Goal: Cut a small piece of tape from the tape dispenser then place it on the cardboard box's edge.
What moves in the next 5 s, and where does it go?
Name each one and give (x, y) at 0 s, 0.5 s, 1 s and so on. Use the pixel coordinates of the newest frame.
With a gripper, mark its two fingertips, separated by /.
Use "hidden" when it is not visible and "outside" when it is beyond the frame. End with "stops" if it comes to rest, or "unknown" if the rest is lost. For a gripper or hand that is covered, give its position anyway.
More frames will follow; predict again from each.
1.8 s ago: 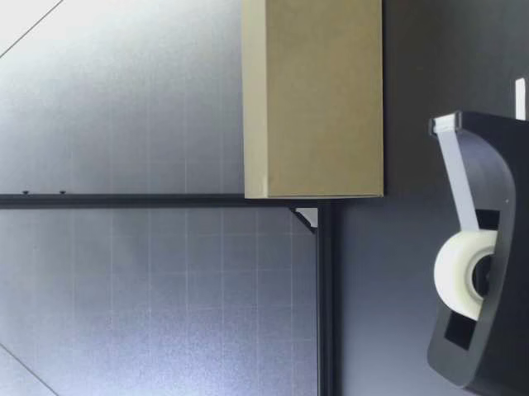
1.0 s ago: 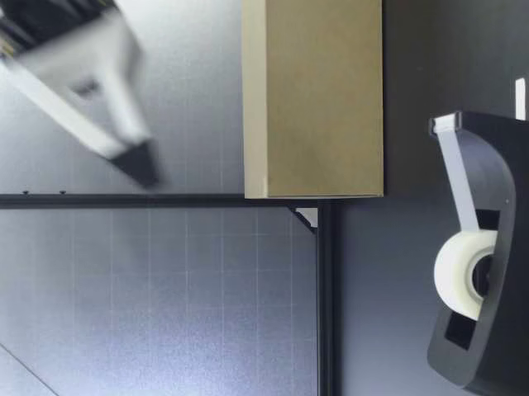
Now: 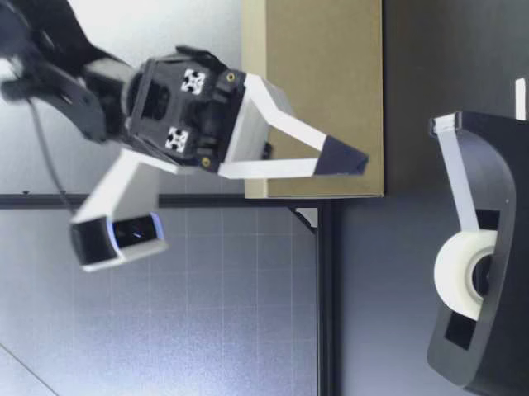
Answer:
small piece of translucent tape: (451, 155) (451, 155) (451, 155) (451, 155) (450, 155) (439, 155) (435, 141) (459, 112) (484, 83) (449, 64) (285, 74)
left gripper: (365, 163)/(357, 167) (386, 176)/(394, 177) (416, 176)/(429, 175) (432, 171)/(440, 170) (446, 166)/(447, 167) (438, 164)/(436, 165) (429, 150)/(427, 152) (453, 120)/(451, 122) (477, 91)/(476, 93) (441, 71)/(440, 73) (277, 78)/(275, 81)

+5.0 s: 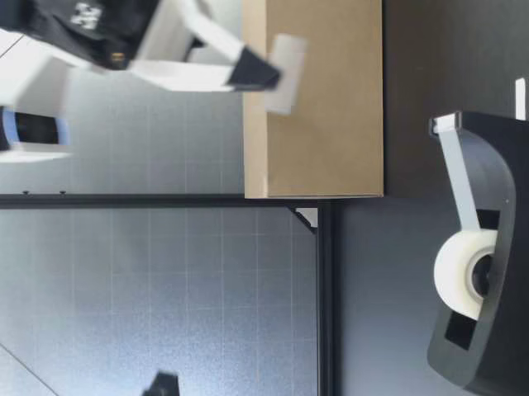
small piece of translucent tape: (285, 74) (179, 144) (191, 200) (185, 208) (186, 207) (187, 205) (190, 203) (198, 189) (207, 176) (229, 183) (251, 190)
left gripper: (277, 78)/(275, 81) (174, 146)/(171, 150) (185, 203)/(183, 205) (179, 212)/(175, 215) (179, 211)/(177, 213) (180, 210)/(179, 210) (175, 202)/(180, 196) (147, 161)/(152, 156) (118, 121)/(125, 116) (163, 143)/(167, 138) (208, 168)/(211, 165)
right gripper: (155, 391)/(168, 374) (161, 289)/(170, 280) (165, 239)/(173, 237) (168, 233)/(176, 246) (171, 228)/(176, 235) (173, 225)/(176, 227) (177, 222)/(180, 224) (188, 203)/(192, 206) (200, 185)/(204, 187) (222, 191)/(226, 193) (244, 197)/(249, 199)

